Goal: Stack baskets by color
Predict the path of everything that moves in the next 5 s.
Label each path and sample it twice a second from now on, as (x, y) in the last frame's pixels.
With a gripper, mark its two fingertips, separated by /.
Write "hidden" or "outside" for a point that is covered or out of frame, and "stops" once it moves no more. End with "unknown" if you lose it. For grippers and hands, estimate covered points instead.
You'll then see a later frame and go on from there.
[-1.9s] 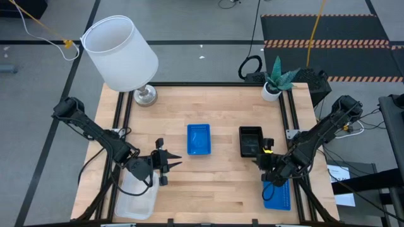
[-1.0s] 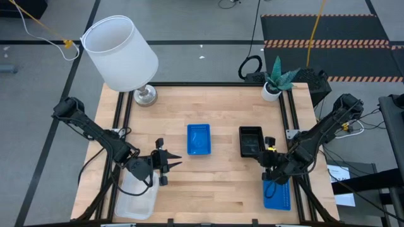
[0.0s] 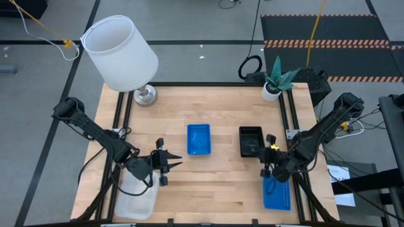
blue plastic basket: (276, 191) (276, 191) (276, 191) (276, 191) (276, 191) (276, 191) (256, 177) (239, 158) (232, 152) (225, 147) (221, 148)
robot's left gripper: (182, 158)/(182, 163) (182, 158)/(182, 163) (182, 158)/(182, 163) (182, 160)/(182, 164) (184, 158)/(184, 162) (189, 163)/(189, 167) (211, 176)/(210, 187) (227, 171)/(225, 186) (229, 164)/(228, 176) (224, 162)/(223, 168) (220, 161)/(219, 162)
robot's right gripper: (251, 153)/(251, 153) (251, 154)/(251, 154) (252, 174)/(252, 174) (272, 207)/(272, 200) (280, 210)/(280, 202) (283, 209)/(283, 208) (268, 193)/(268, 193) (251, 174)/(251, 174) (237, 163)/(237, 163) (235, 162)/(235, 161) (231, 163)/(231, 162)

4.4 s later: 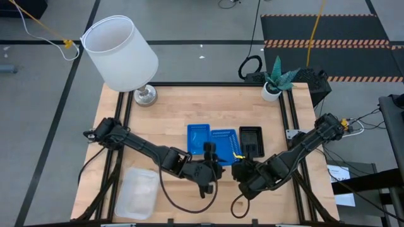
blue plastic basket: (225, 147) (221, 147) (218, 148) (211, 146) (202, 142) (198, 138) stops
robot's left gripper: (225, 161)/(224, 170) (220, 161)/(220, 162) (215, 161)/(215, 161) (203, 164)/(203, 164) (193, 155)/(193, 156) (192, 152)/(192, 153) (190, 149)/(190, 151) (193, 143)/(194, 152) (185, 141)/(185, 142) (173, 134)/(173, 134) (167, 133)/(167, 133)
robot's right gripper: (235, 162)/(235, 161) (231, 163)/(231, 162) (228, 169)/(228, 164) (238, 178)/(238, 168) (241, 181)/(240, 173) (241, 180)/(240, 173) (241, 180)/(240, 173) (241, 173)/(241, 168) (241, 151)/(241, 151) (247, 138)/(247, 138) (246, 140)/(246, 140)

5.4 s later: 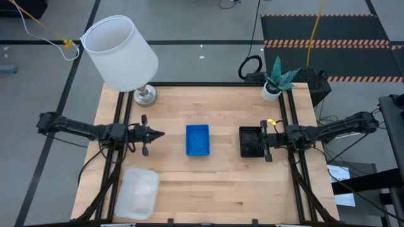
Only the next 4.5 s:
robot's right gripper: (246, 143)/(246, 143) (249, 140)/(249, 140) (255, 136)/(255, 136) stops

